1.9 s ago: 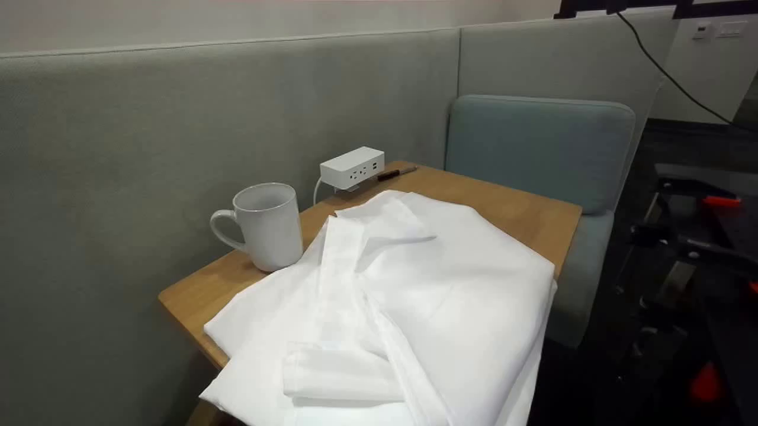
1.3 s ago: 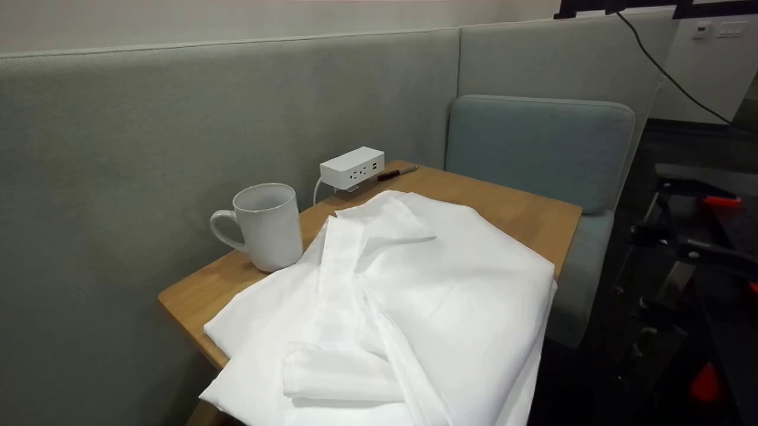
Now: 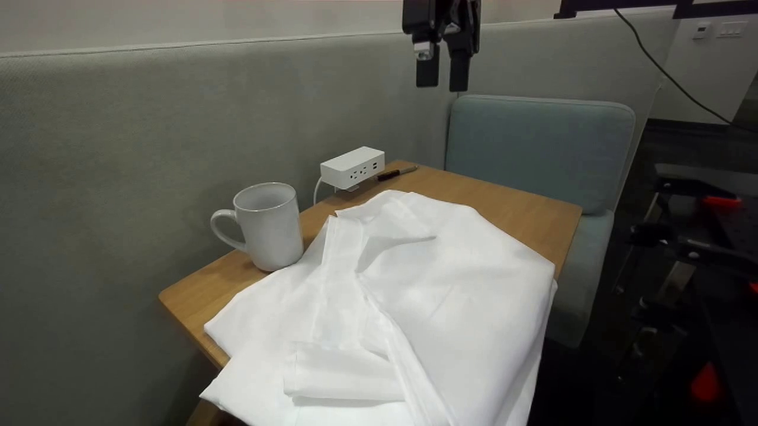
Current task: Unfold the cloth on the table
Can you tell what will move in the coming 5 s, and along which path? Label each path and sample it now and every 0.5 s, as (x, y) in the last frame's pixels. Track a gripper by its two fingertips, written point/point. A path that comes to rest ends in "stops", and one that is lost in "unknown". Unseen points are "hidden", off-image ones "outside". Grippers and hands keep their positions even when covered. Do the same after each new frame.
gripper: (455, 92)/(427, 87) (449, 105)/(419, 102) (428, 187)/(382, 200) (411, 273)/(355, 312) (419, 303)/(367, 357) (446, 294)/(401, 353) (448, 298)/(420, 339) (433, 316)/(428, 323) (426, 306)/(426, 307) (434, 227)/(434, 227) (463, 184)/(462, 183)

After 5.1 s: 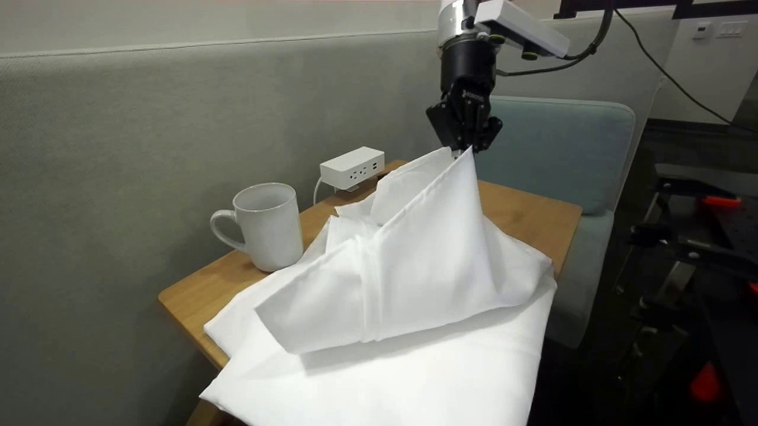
gripper: (465, 179)/(465, 179) (473, 174)/(472, 174) (474, 154)/(474, 154) (497, 140)/(497, 140) (514, 148)/(511, 146) (525, 151)/(498, 141) (513, 141)/(473, 132) (474, 139)/(437, 136) (425, 149)/(385, 145) (419, 182)/(371, 186) (414, 200)/(364, 209)

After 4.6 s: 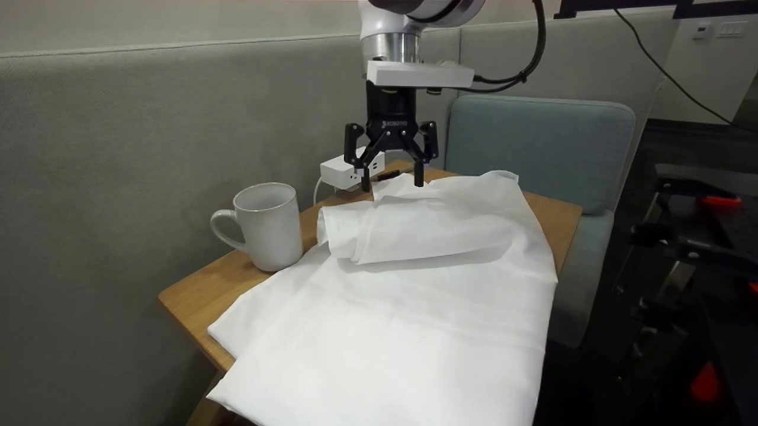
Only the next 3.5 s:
white cloth: (404, 306) (408, 306) (411, 306) (417, 304) (416, 303) (419, 298) (427, 294) (444, 288)
gripper: (416, 187)/(368, 192) (415, 202)/(366, 212) (421, 211)/(381, 225) (406, 218)/(393, 222) (399, 204)/(398, 205) (423, 164)/(421, 164) (464, 157)/(463, 157) (493, 153)/(477, 151)

